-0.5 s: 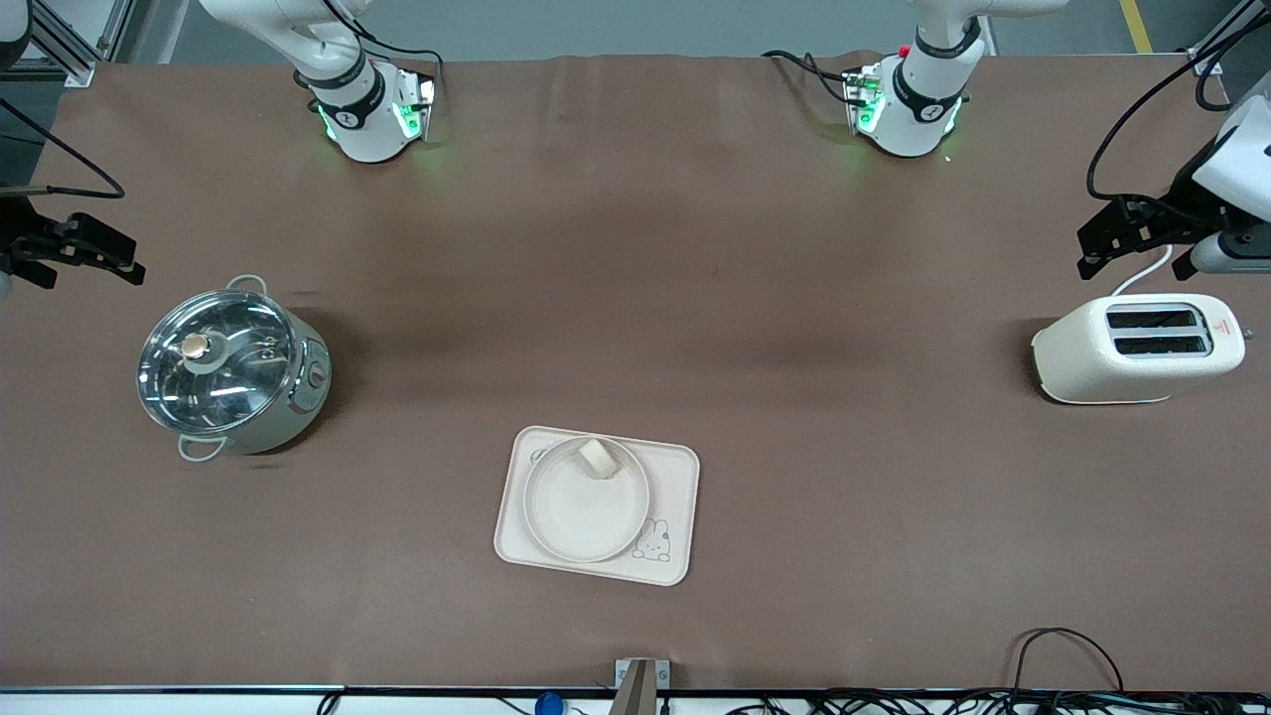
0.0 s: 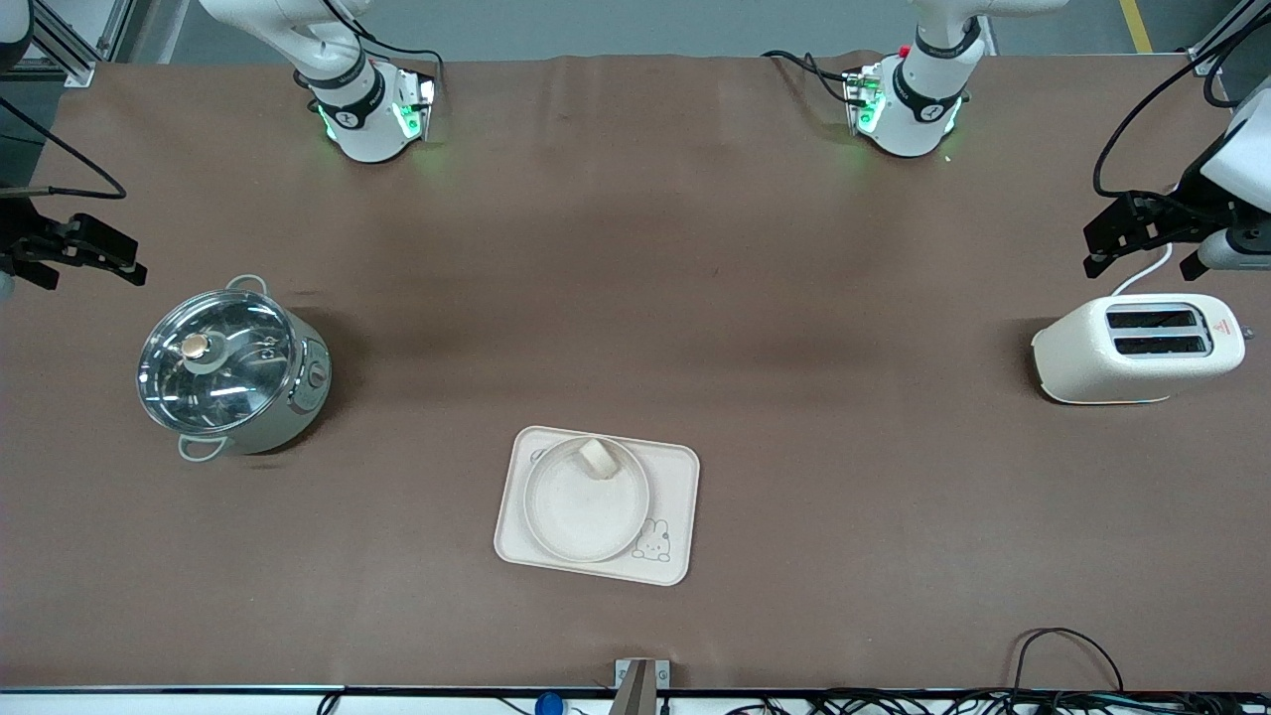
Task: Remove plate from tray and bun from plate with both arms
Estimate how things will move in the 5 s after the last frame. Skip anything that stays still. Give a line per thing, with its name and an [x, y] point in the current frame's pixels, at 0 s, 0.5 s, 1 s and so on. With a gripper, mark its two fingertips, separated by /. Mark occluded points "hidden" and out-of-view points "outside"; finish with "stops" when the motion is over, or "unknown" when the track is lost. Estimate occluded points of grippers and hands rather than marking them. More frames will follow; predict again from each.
round white plate: [586, 498] [586, 498] [586, 498] [586, 499] [589, 500] [592, 502] [596, 483] [606, 416] [614, 355] stops
small pale bun: [598, 459] [598, 459] [598, 459] [598, 459] [601, 460] [604, 462] [607, 443] [609, 376] [612, 316] stops
robot's left gripper: [1091, 273]/[1180, 274] [1105, 273]/[1196, 272] [1091, 278]/[1181, 277] [1092, 273]/[1182, 274] [1091, 273]/[1181, 274] [1091, 273]/[1181, 274] [1092, 273]/[1182, 274] [1092, 273]/[1182, 274] [1091, 272]/[1181, 273] [1042, 254]/[1126, 256] [783, 317]/[850, 308]
robot's right gripper: [60, 282]/[141, 278] [205, 384]/[266, 377] [402, 441]/[450, 440] [486, 468]/[532, 473] [510, 490]/[554, 495] [529, 497]/[547, 499] [537, 502]/[539, 502] [561, 436]/[564, 435] [560, 367]/[563, 366] [553, 370]/[570, 364] [494, 387]/[540, 374]

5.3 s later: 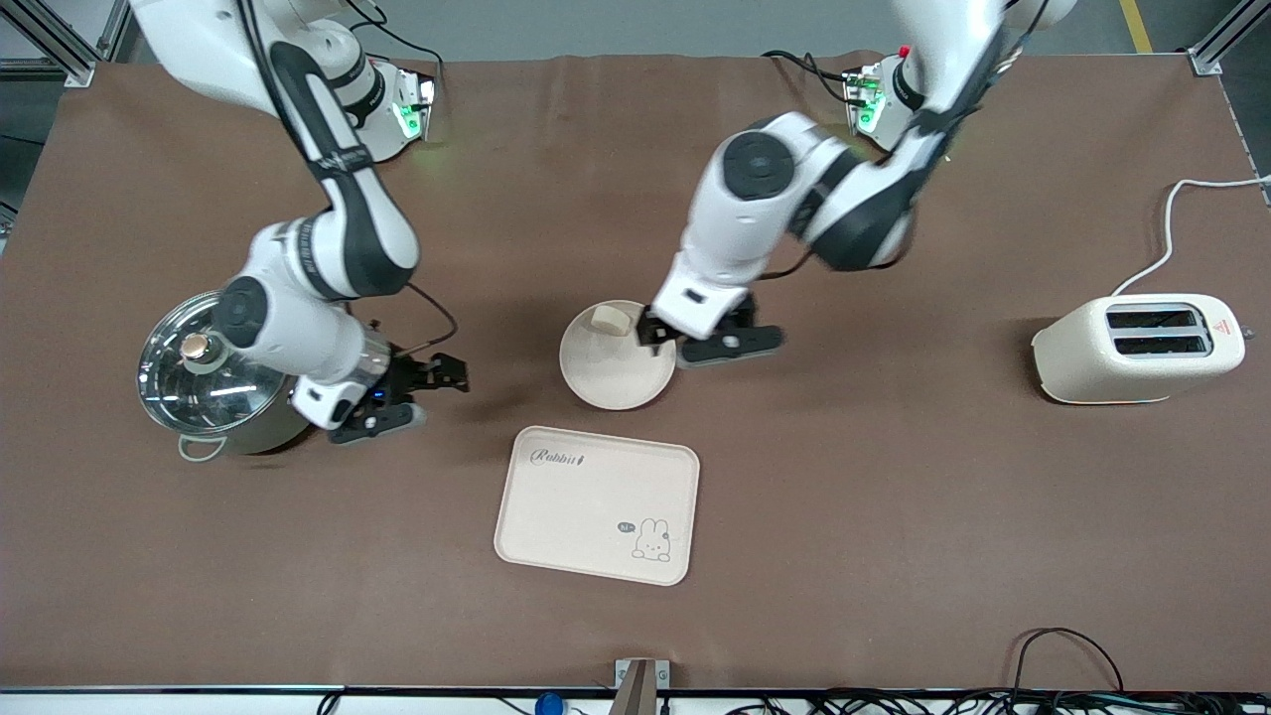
small pale bun: [612, 320] hidden hidden [612, 320] [612, 320] [647, 351] [742, 406] [866, 454] [892, 449] stops
robot's left gripper: [654, 350]/[713, 340] [584, 348]/[635, 341] [576, 332]/[625, 326] [588, 326]/[636, 322] [597, 325]/[626, 322] [616, 334]/[623, 333] [742, 409]/[748, 409] [885, 450]/[892, 451] [863, 449]/[906, 455] [888, 430]/[957, 439] [977, 369]/[1054, 379]
robot's right gripper: [413, 402]/[464, 387] [268, 397]/[328, 384] [48, 329]/[128, 319] outside/[87, 282] [13, 287]/[102, 277] [22, 286]/[109, 276] [14, 275]/[99, 268] [24, 271]/[107, 264] [31, 274]/[115, 265] stops

